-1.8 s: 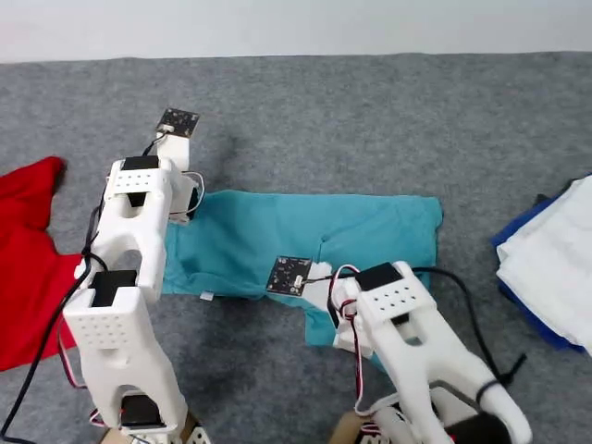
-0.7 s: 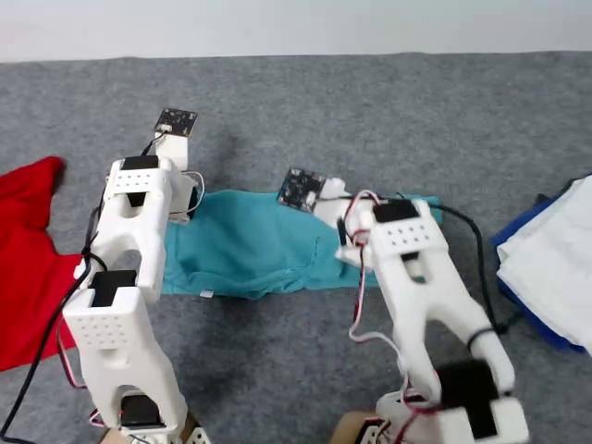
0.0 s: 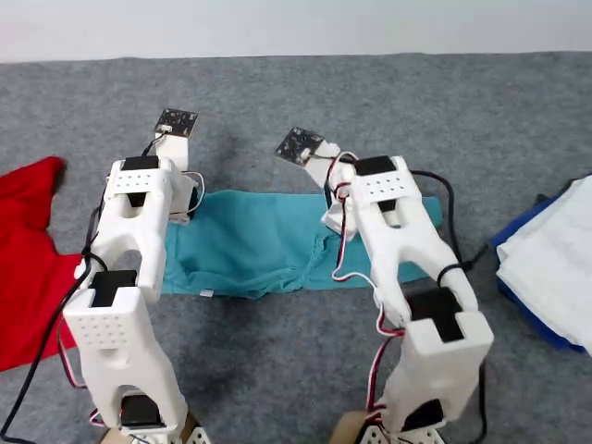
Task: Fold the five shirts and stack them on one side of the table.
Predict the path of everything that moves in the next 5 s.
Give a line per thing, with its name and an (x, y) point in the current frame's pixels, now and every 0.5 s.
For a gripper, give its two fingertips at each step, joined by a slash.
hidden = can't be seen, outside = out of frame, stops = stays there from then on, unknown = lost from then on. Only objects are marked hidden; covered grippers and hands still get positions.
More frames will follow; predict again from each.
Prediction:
left gripper: (188, 219)/(179, 219) (188, 219)/(179, 219) (188, 219)/(179, 219) (188, 219)/(179, 219) (182, 220)/(172, 219) (169, 221)/(156, 220) (171, 245)/(152, 238) (164, 287)/(145, 279) (160, 293)/(139, 285) (167, 272)/(140, 264) (174, 252)/(142, 242)
right gripper: (337, 232)/(342, 227) (342, 236)/(356, 225) (322, 265)/(333, 254) (309, 256)/(318, 246) (346, 256)/(356, 247) (449, 281)/(461, 273) (489, 334)/(502, 327) (487, 364)/(500, 357) stops

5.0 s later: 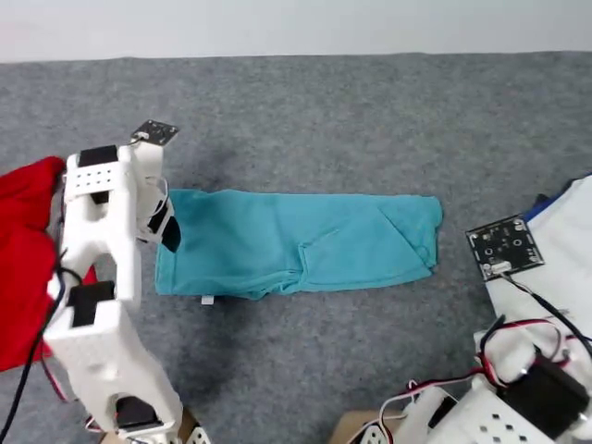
teal shirt: (295, 242) (295, 242) (285, 241) (234, 242) (249, 241) (282, 239) (297, 238) (305, 238) stops
left gripper: (174, 252)/(142, 242) (179, 255)/(153, 247) (162, 250)/(154, 247) (105, 256)/(99, 255) (159, 228)/(152, 226) (243, 209)/(236, 206) (319, 214)/(311, 210) (361, 225)/(352, 220) (317, 194)/(301, 187) (213, 180)/(195, 178) (186, 220)/(170, 218)
right gripper: (487, 364)/(500, 358) (487, 364)/(500, 358) (487, 364)/(500, 358) (489, 364)/(502, 357) (489, 364)/(502, 357) (489, 364)/(502, 357) (489, 364)/(502, 357) (489, 364)/(502, 357) (489, 364)/(502, 357) (452, 343)/(465, 337) (399, 289)/(414, 282)

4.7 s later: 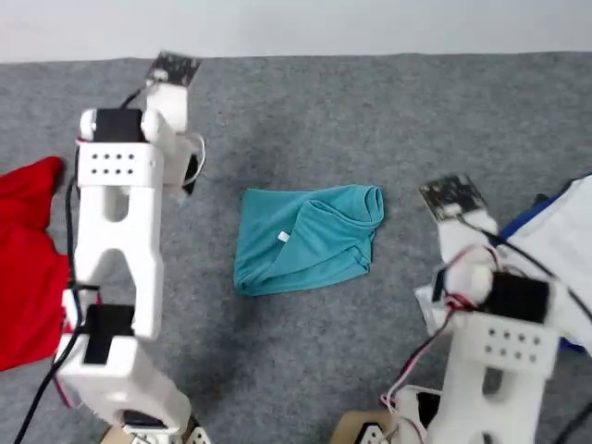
left gripper: (188, 195)/(171, 193) (185, 236)/(169, 235) (182, 277)/(167, 277) (181, 285)/(166, 285) stops
right gripper: (431, 320)/(445, 314) (378, 268)/(393, 260) (324, 217)/(341, 206) (297, 214)/(317, 202) (300, 215)/(313, 207) (301, 217)/(315, 207) (302, 219)/(320, 206) (311, 226)/(320, 219) (334, 234)/(340, 229) (361, 290)/(369, 283) (347, 262)/(362, 252)

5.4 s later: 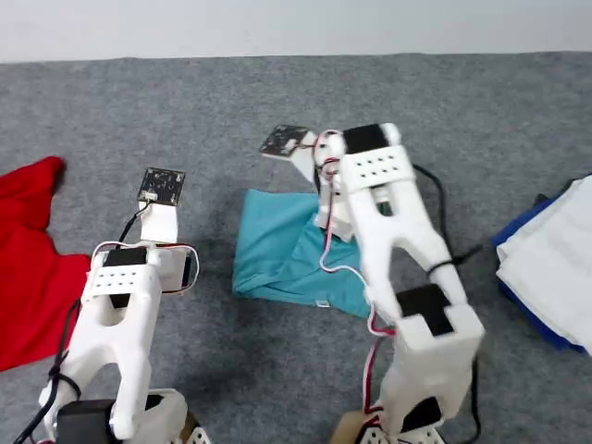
left gripper: (185, 287)/(170, 286) (185, 287)/(170, 286) (185, 287)/(170, 286) (185, 287)/(170, 286) (185, 287)/(170, 286) (185, 287)/(170, 286) (185, 287)/(170, 286) (185, 287)/(170, 286) (185, 287)/(170, 286) (185, 287)/(170, 286) (172, 284)/(157, 285)
right gripper: (336, 241)/(357, 228) (333, 233)/(354, 220) (330, 225)/(351, 212) (327, 226)/(343, 215) (322, 231)/(333, 224) (326, 226)/(333, 221) (347, 238)/(354, 233) (368, 282)/(376, 276) (355, 293)/(365, 285) (326, 302)/(339, 290) (312, 302)/(325, 290)

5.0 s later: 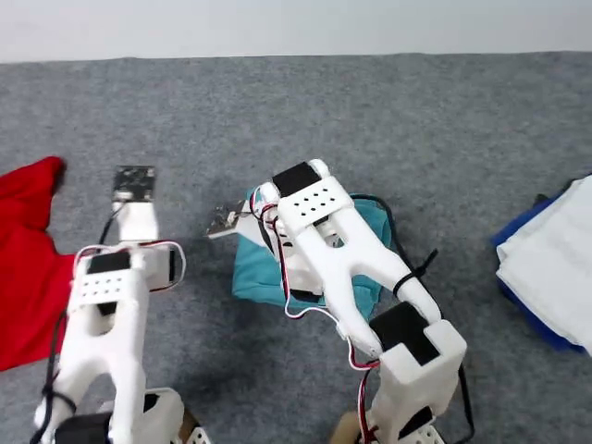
left gripper: (172, 284)/(157, 285) (152, 294)/(138, 298) (147, 294)/(133, 298) stops
right gripper: (312, 302)/(325, 290) (295, 293)/(303, 287) (276, 293)/(283, 287) (256, 293)/(263, 287) (252, 267)/(258, 260) (251, 233)/(257, 227) (254, 199)/(264, 189) (301, 184)/(317, 172) (341, 198)/(360, 187) (359, 220)/(380, 210) (370, 221)/(389, 213)

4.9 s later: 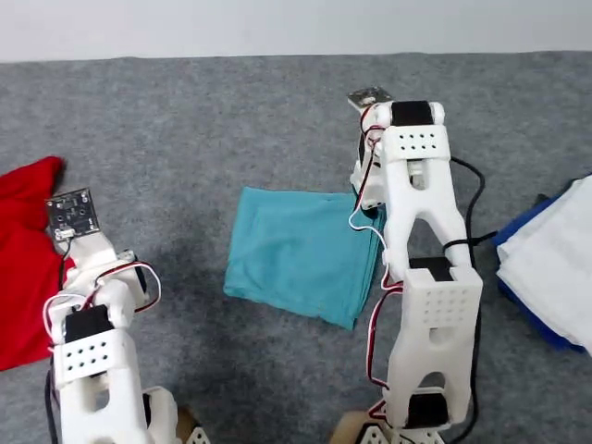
teal shirt: (304, 253) (304, 253) (304, 253) (304, 249) (314, 241) (311, 243) (311, 243) (311, 243) (311, 243) (309, 242) (306, 241)
left gripper: (144, 292)/(130, 298) (144, 292)/(130, 298) (144, 292)/(130, 298) (144, 292)/(130, 298) (144, 292)/(130, 298) (144, 292)/(130, 298) (154, 295)/(140, 300) (149, 302)/(135, 304) (140, 312)/(125, 315) (129, 312)/(114, 315) (129, 312)/(114, 315)
right gripper: (373, 219)/(392, 211) (360, 226)/(379, 219) (358, 223)/(370, 218) (356, 210)/(364, 205) (372, 192)/(379, 188) (359, 198)/(375, 190) (349, 192)/(365, 182) (380, 216)/(398, 209) (379, 242)/(398, 241) (350, 240)/(369, 239) (334, 238)/(353, 237)

